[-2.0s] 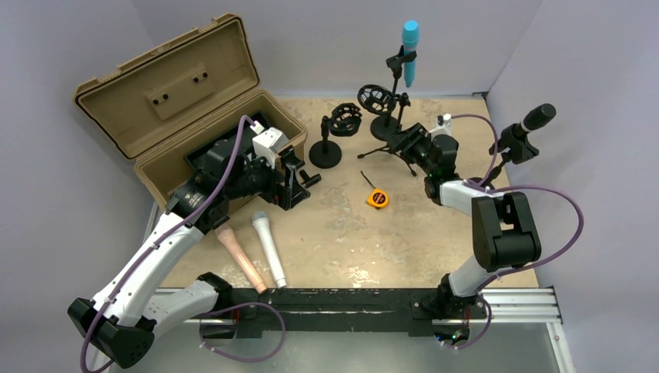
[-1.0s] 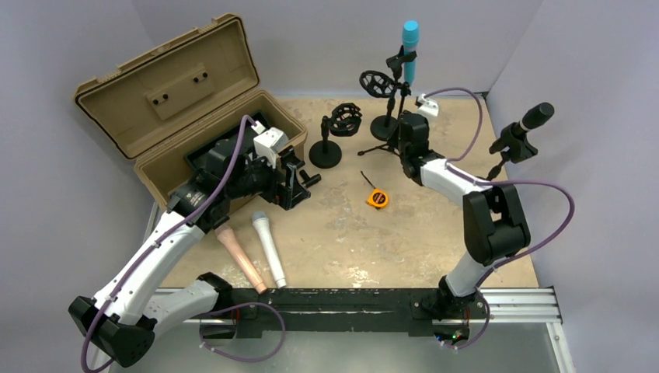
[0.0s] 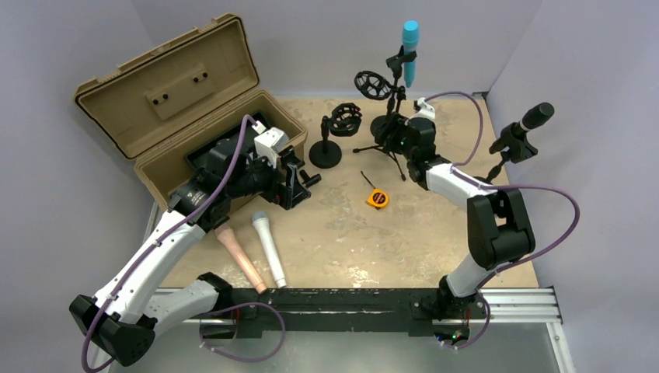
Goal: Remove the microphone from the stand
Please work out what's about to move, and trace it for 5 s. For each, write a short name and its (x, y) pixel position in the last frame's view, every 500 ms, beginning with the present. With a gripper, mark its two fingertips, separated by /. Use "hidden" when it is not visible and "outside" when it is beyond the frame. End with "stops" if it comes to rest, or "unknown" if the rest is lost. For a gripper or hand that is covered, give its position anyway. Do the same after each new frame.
robot's right gripper: (376, 130)/(393, 137) (382, 128)/(392, 136) (392, 136)/(392, 136) (392, 121)/(405, 128) (393, 108)/(414, 114) (380, 96)/(406, 93) (371, 110)/(397, 100) (370, 109)/(397, 101) (413, 53)/(443, 56) (400, 27)/(432, 25) (398, 33)/(415, 32)

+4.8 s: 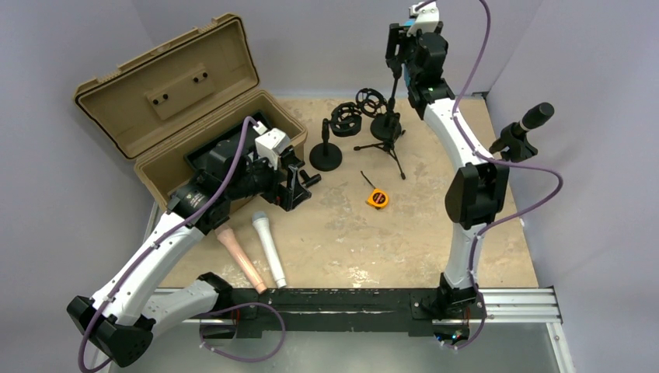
blue microphone: (410, 54) hidden hidden (455, 80) (383, 136) (350, 135) (346, 131) (346, 131) (346, 131) (373, 110) (390, 127)
round-base stand with small clip: (392, 98) (400, 89) (426, 83) (424, 128) (368, 188) (342, 177) (338, 173) stops
robot's left gripper: (287, 178)/(310, 193) (288, 178)/(310, 194) (289, 178)/(311, 194) (290, 179)/(312, 194) (291, 178)/(312, 193) (277, 198)/(298, 210) (294, 184)/(315, 191) (312, 154)/(337, 167) (318, 149)/(341, 160) (328, 151)/(336, 155) (327, 151)/(337, 156)
robot's right gripper: (393, 36)/(419, 33) (404, 32)/(419, 31) outside (496, 26)/(519, 31) (366, 122)/(381, 117) (337, 106)/(352, 99) (330, 111)/(345, 106) (329, 112)/(345, 107) (329, 112)/(344, 107) (333, 105)/(349, 101) (412, 74)/(431, 78)

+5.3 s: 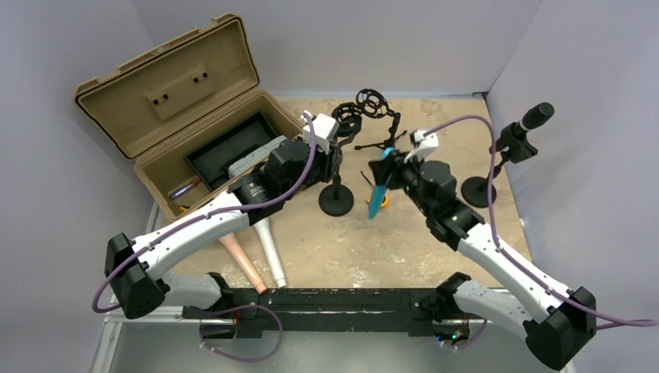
blue microphone: (382, 182) (337, 254) (301, 252) (292, 243) (286, 250) (290, 250) (294, 250) (299, 249) (305, 249) (310, 248) (311, 248)
robot's left gripper: (328, 151)/(338, 156) (316, 158)/(337, 170) (257, 177)/(281, 192) (240, 192)/(264, 205) (253, 194)/(277, 206) (260, 193)/(283, 206) stops
robot's right gripper: (371, 161)/(384, 159) (318, 236)/(325, 232) (275, 231)/(283, 227) (269, 216)/(283, 212) (281, 225)/(296, 219) (317, 230)/(332, 224) (350, 152)/(365, 142) (332, 140)/(343, 133) (335, 145)/(340, 141) (335, 155)/(340, 151) (334, 162)/(342, 158)

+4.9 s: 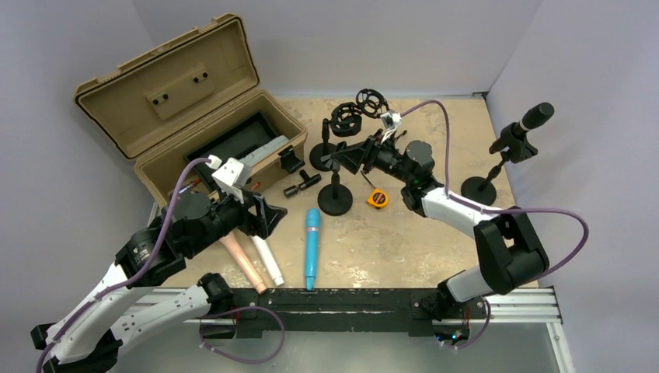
black microphone: (524, 127) (524, 127) (524, 127) (524, 127) (524, 127) (523, 126) (520, 125) (502, 129) (457, 135) (421, 138) (413, 140)
round-base stand with large holder: (497, 168) (497, 168) (497, 168) (497, 168) (497, 168) (497, 168) (497, 168) (483, 171) (447, 174) (416, 175) (409, 177)
robot's left gripper: (264, 196)/(286, 209) (264, 196)/(286, 209) (261, 197)/(283, 210) (271, 180)/(293, 200) (277, 182)/(297, 206) (276, 180)/(295, 204) (282, 180)/(301, 204) (287, 181)/(306, 204) stops
robot's right gripper: (333, 155)/(341, 150) (334, 155)/(344, 151) (386, 112)/(418, 116) (455, 138)/(480, 164) (499, 125)/(524, 157) (528, 89)/(555, 119) (524, 84)/(542, 100) (516, 99)/(532, 109) (450, 108)/(467, 112) (410, 110)/(425, 110) (384, 106)/(398, 106)

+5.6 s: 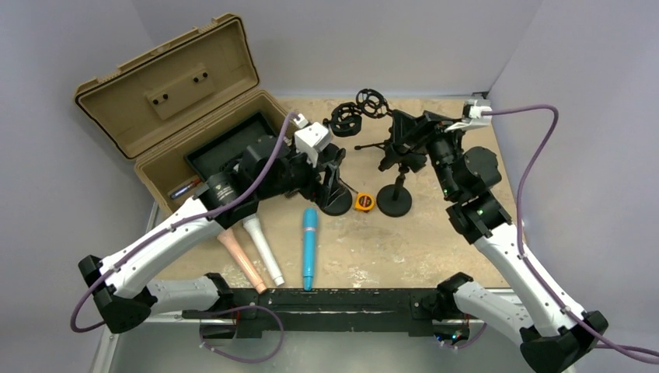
black microphone: (405, 143) (413, 149) (417, 148) (417, 148) (410, 145) (405, 143) (403, 144) (402, 143) (399, 141) (397, 141) (396, 128)
round-base stand with large holder: (399, 179) (405, 183) (405, 183) (405, 183) (401, 185) (399, 187) (397, 190) (397, 190) (395, 190) (388, 191) (384, 190)
yellow tape measure: (364, 202) (364, 202) (364, 202) (364, 202) (364, 202) (364, 202) (364, 202) (364, 202) (364, 202) (361, 194) (359, 186)
robot's left gripper: (324, 168)/(345, 187) (373, 139)/(401, 161) (400, 127)/(429, 152) (418, 132)/(434, 146) (417, 131)/(427, 145) (411, 133)/(418, 147) (409, 134)/(416, 147) (408, 133)/(414, 146) (404, 131)/(410, 143) (404, 131)/(410, 143) (403, 121)/(411, 132)
robot's right gripper: (395, 110)/(424, 110) (436, 113)/(465, 118) (464, 143)/(485, 152) (445, 152)/(469, 162) (411, 160)/(440, 164) (395, 162)/(424, 164) (398, 161)/(425, 165) (395, 160)/(420, 161) (391, 163)/(414, 163) (399, 166)/(405, 166) (394, 166)/(407, 165)

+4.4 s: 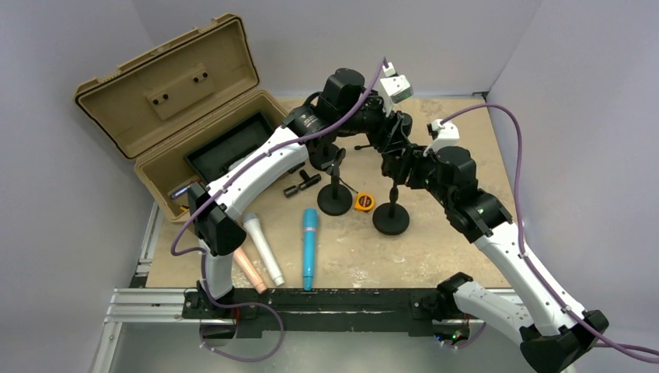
blue microphone: (309, 248) (309, 248) (309, 248) (309, 248) (309, 248) (309, 248) (309, 248) (304, 249) (297, 249) stops
black microphone: (397, 141) (396, 131) (395, 117) (364, 129) (312, 199) (321, 231) (324, 247) (327, 253) (334, 258) (345, 264) (351, 266)
round-base stand with large holder: (394, 192) (384, 190) (383, 190) (387, 191) (396, 194) (397, 175) (397, 167) (397, 168) (397, 171) (402, 172) (412, 171)
yellow tape measure: (364, 202) (359, 187) stops
robot's left gripper: (404, 131)/(410, 144) (403, 125)/(411, 136) (399, 102)/(410, 112) (347, 54)/(362, 68) (302, 174)/(314, 182) (320, 218)/(332, 219) (325, 223)/(337, 223) (324, 225)/(336, 225) (317, 222)/(335, 223) (308, 205)/(327, 209) (293, 182)/(312, 196)
robot's right gripper: (393, 164)/(408, 164) (395, 166)/(407, 165) (390, 162)/(405, 161) (393, 163)/(409, 163) (405, 159)/(422, 160) (409, 139)/(426, 140) (412, 138)/(429, 137) (406, 141)/(422, 140) (406, 143)/(422, 143) (414, 142)/(430, 144) (425, 139)/(442, 145)

